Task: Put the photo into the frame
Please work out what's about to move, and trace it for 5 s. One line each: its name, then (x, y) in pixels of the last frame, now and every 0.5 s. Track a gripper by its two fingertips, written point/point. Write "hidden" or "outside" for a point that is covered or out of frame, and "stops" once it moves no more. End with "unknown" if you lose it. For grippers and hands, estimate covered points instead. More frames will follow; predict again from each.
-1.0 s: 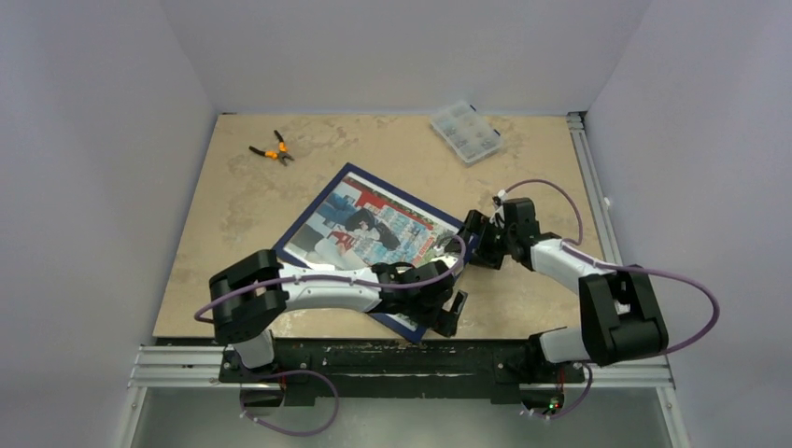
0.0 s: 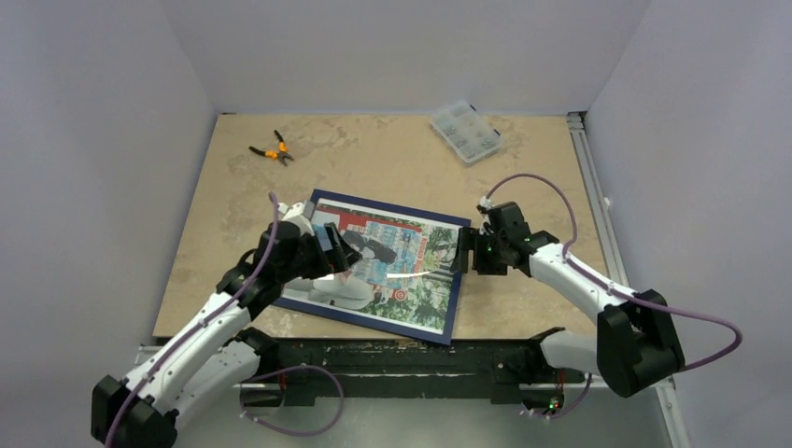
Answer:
blue picture frame with photo: (377, 262) (381, 264) (386, 263) (393, 257) (403, 246) (414, 245) (420, 251) (422, 254) (428, 250) (435, 245) (433, 244)
robot's left gripper: (333, 262)/(360, 256) (296, 271)/(329, 262) (289, 282)/(324, 273) (304, 290)/(335, 278) (329, 285)/(358, 276) (374, 317)/(406, 316) (380, 335)/(413, 332) (380, 337)/(413, 334) (389, 329)/(421, 326) (406, 324)/(439, 322) (407, 324)/(439, 323)
robot's right gripper: (451, 269)/(474, 271) (455, 277)/(458, 277) (470, 240)/(488, 241) (463, 259)/(490, 263) (458, 230)/(484, 236) (457, 196)/(485, 198) (457, 189)/(490, 190) (450, 205)/(482, 205) (447, 202)/(480, 204) (474, 269)/(505, 277) (482, 275)/(487, 277)

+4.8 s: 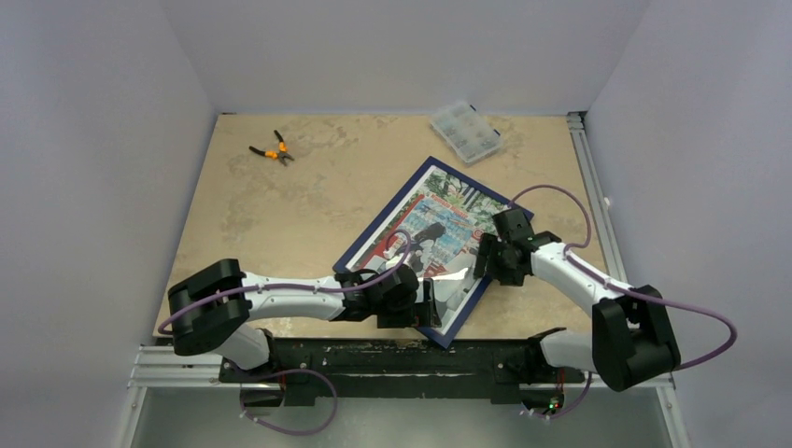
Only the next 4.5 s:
blue picture frame with photo: (436, 245) (428, 243) (420, 235) (414, 238) stops
robot's left gripper: (407, 324)/(439, 323) (401, 312)/(433, 315) (362, 277)/(393, 277) (348, 276)/(378, 270) (328, 282)/(359, 270) (328, 262)/(355, 252) (272, 233)/(305, 224) (251, 236)/(287, 228) (245, 227)/(279, 218) (252, 208)/(287, 203)
robot's right gripper: (475, 275)/(496, 281) (480, 268)/(485, 269) (475, 247)/(480, 248) (470, 241)/(475, 241) (463, 242)/(478, 240) (453, 231)/(484, 228) (482, 225)/(516, 226) (491, 222)/(525, 222) (508, 210)/(541, 216) (509, 202)/(542, 208)

